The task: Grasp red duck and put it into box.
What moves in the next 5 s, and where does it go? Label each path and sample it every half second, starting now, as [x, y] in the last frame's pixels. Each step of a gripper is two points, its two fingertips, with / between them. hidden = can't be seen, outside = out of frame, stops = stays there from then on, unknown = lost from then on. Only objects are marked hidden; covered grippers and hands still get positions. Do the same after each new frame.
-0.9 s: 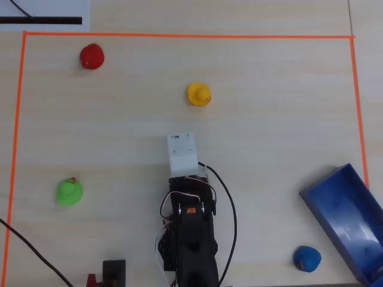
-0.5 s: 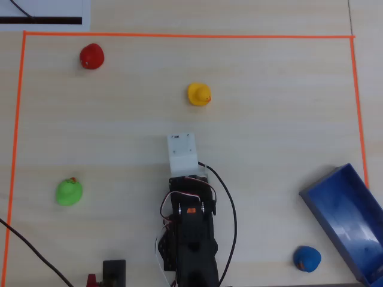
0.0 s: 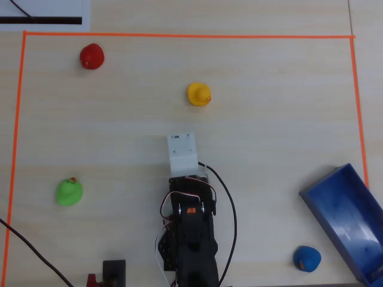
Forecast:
gripper: [188, 178]/[187, 178] [188, 178]/[187, 178] [188, 178]/[187, 178] [185, 171]/[185, 171] [134, 76]/[115, 80] [113, 67]/[93, 73] [101, 58]/[78, 65] [98, 54]/[76, 60] [94, 48]/[74, 54] [97, 43]/[92, 44] [198, 43]/[193, 40]

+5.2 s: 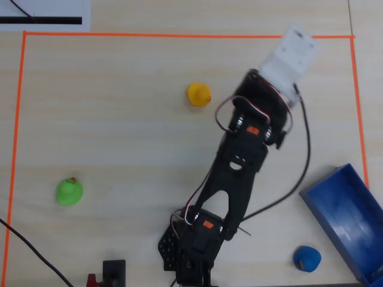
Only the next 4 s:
gripper: [263, 77]/[259, 73] [378, 213]/[377, 207] [359, 224]/[359, 219] [363, 213]/[361, 191] [308, 120]/[308, 120] [192, 170]/[192, 170] [186, 179]/[186, 179] stops

